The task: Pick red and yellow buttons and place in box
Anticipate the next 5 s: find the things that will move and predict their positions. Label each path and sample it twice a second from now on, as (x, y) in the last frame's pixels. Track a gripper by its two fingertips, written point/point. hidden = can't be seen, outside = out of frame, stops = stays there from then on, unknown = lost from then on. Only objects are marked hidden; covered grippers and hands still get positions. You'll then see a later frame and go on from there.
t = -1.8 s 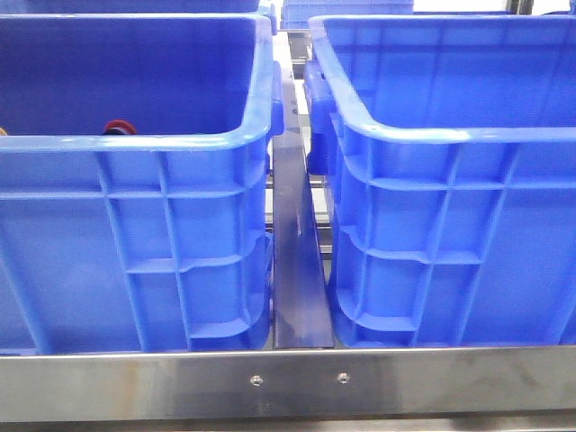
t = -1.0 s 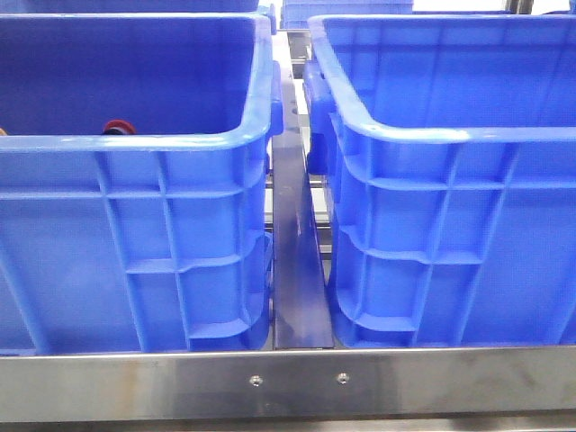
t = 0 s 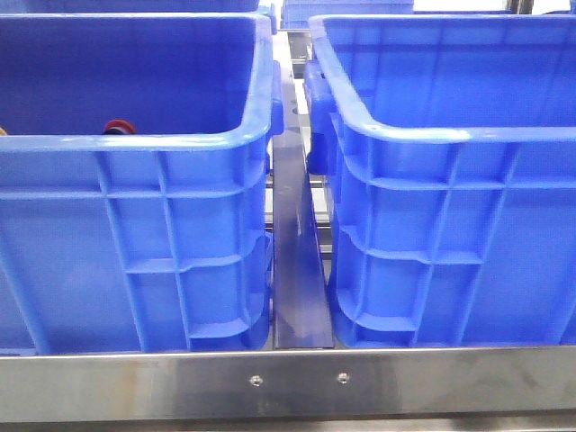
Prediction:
red push button: (117, 135) (117, 135) (117, 135) (117, 135) (115, 135) (108, 118) (104, 90) hidden hidden hidden hidden
left gripper: outside outside outside (60, 125)/(117, 126) (73, 159)/(117, 158) (76, 137)/(106, 135) (76, 108)/(108, 104) outside outside outside outside

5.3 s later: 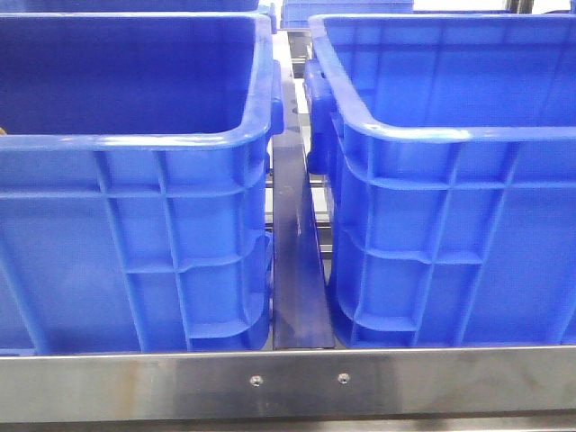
red push button: hidden hidden hidden hidden hidden hidden (448, 1) (484, 23) hidden hidden hidden
right gripper: outside outside outside outside outside outside outside (466, 33)/(494, 40) (452, 88)/(481, 94) (439, 132)/(472, 137) (432, 127)/(481, 130)

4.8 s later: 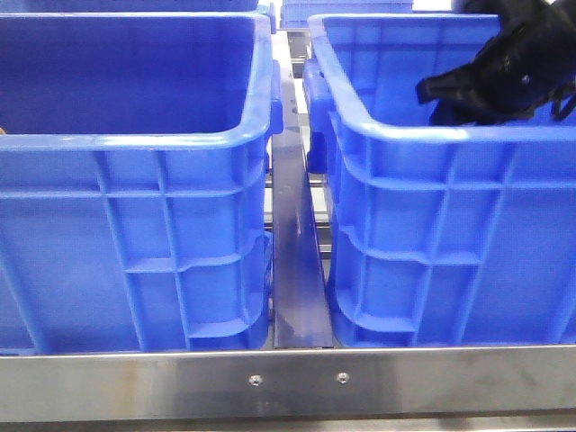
left gripper: outside outside outside outside outside outside outside (0, 131)/(8, 132) (0, 150)/(8, 150) outside outside
right gripper: (434, 133)/(473, 139) (430, 119)/(491, 116) outside outside outside outside outside outside outside outside outside

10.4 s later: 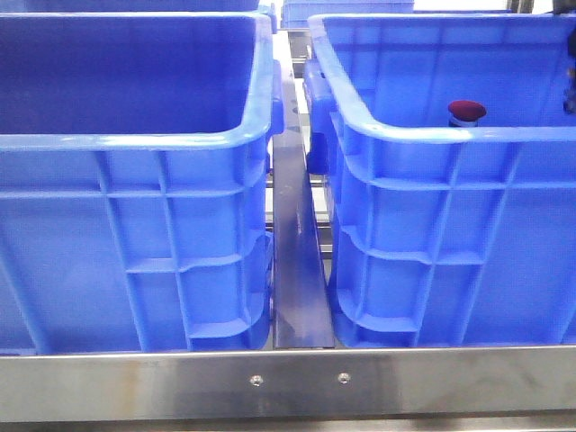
yellow push button: (573, 92) (569, 119) (560, 122) hidden hidden hidden (563, 123) stops
right gripper: (571, 63)/(574, 72) (553, 106)/(574, 112) (536, 115)/(571, 120) (537, 124)/(571, 128) (536, 131)/(572, 135) (542, 115)/(574, 118) (551, 92)/(574, 94) outside outside outside outside

